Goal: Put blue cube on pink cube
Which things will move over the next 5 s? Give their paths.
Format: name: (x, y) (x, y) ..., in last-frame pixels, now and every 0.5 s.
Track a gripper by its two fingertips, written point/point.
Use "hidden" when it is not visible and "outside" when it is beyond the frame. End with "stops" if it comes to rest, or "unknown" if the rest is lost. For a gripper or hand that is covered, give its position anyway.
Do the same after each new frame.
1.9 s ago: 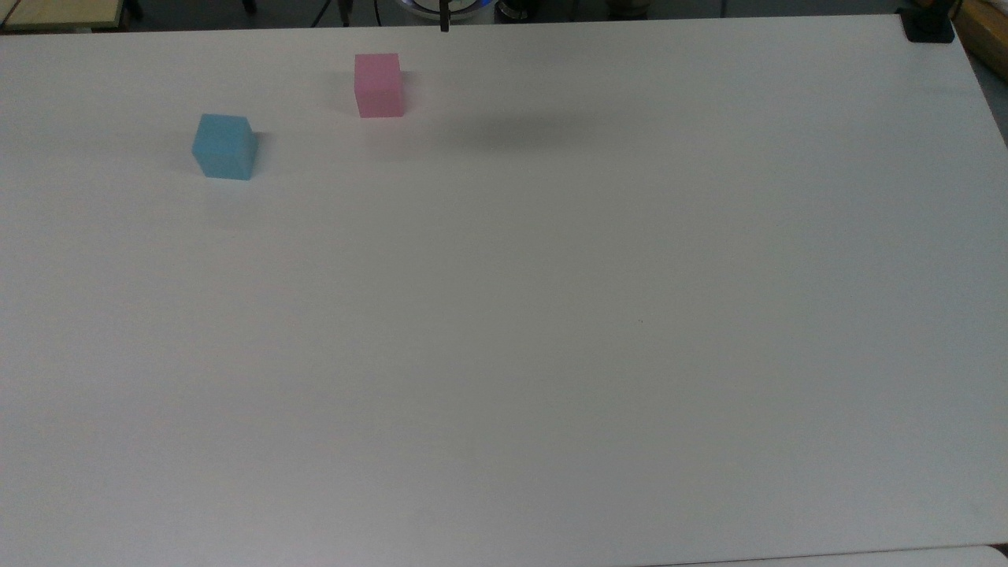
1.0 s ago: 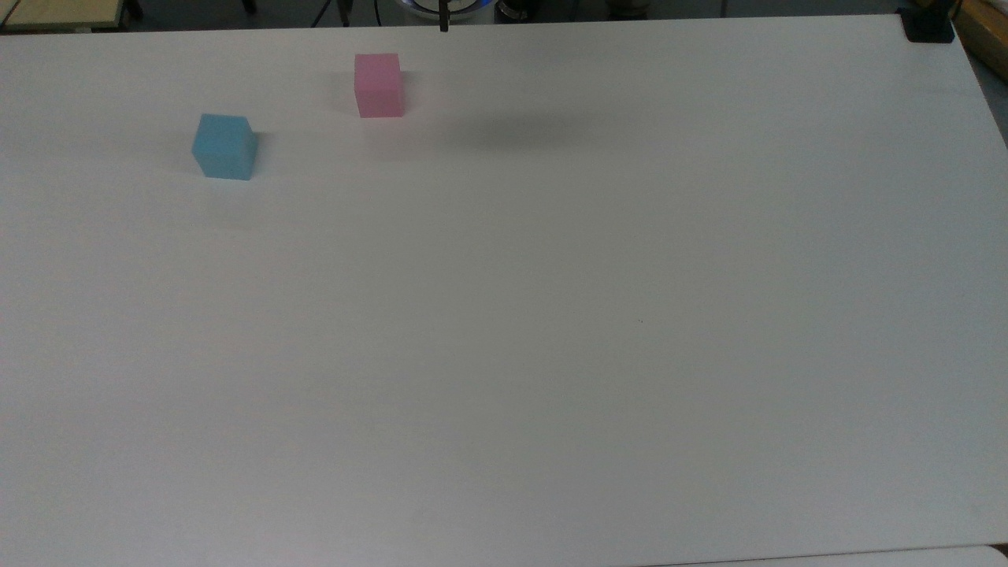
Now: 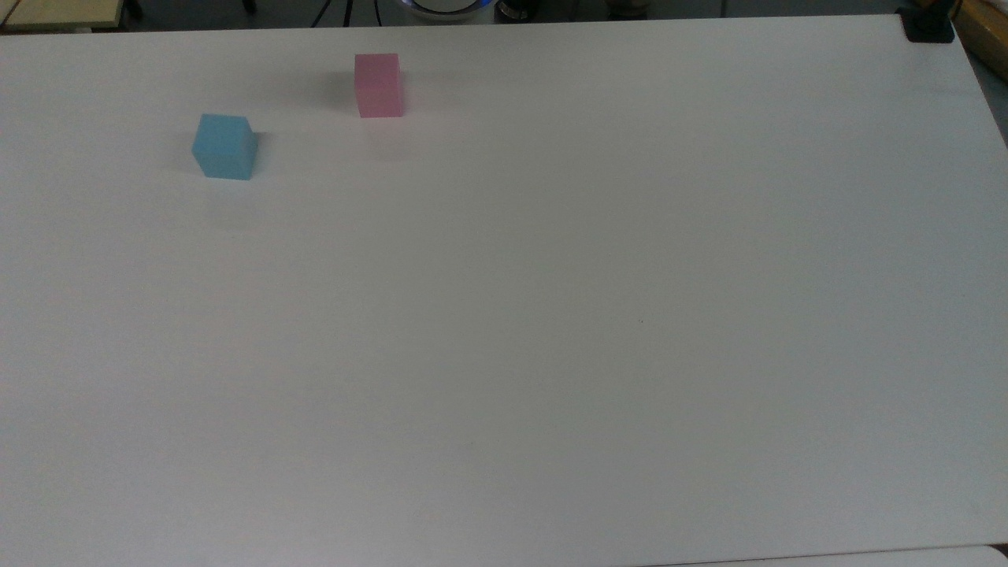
blue cube: (225, 146) (225, 146) (225, 146) (225, 146) (224, 146) (216, 146) (181, 102) (156, 24) (261, 41) hidden hidden
gripper: outside outside (167, 95)/(234, 107) (180, 116)/(244, 127) (187, 141)/(250, 153) (204, 156)/(243, 164) (166, 116)/(209, 125) (132, 18)/(185, 27) (233, 45)/(289, 54) outside outside

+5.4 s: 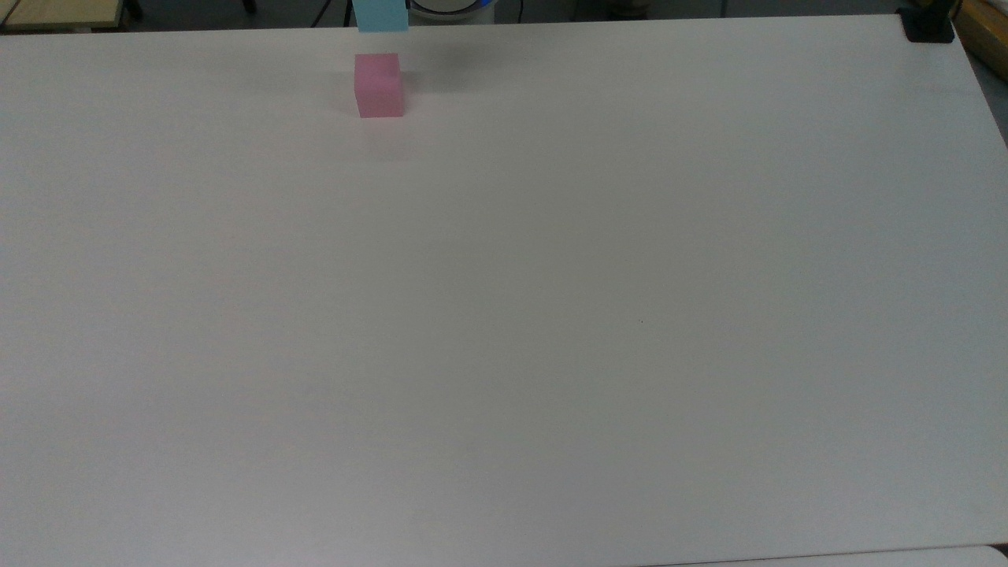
blue cube: (380, 0) (378, 34) (367, 44) (362, 49) (365, 50) stops
gripper: (362, 11)/(408, 14) (367, 57)/(409, 59) (346, 63)/(387, 66) (347, 68)/(387, 71) (347, 68)/(387, 71) (351, 69)/(394, 72) (339, 64)/(403, 68) (312, 6)/(383, 15) outside outside (326, 24)/(416, 34)

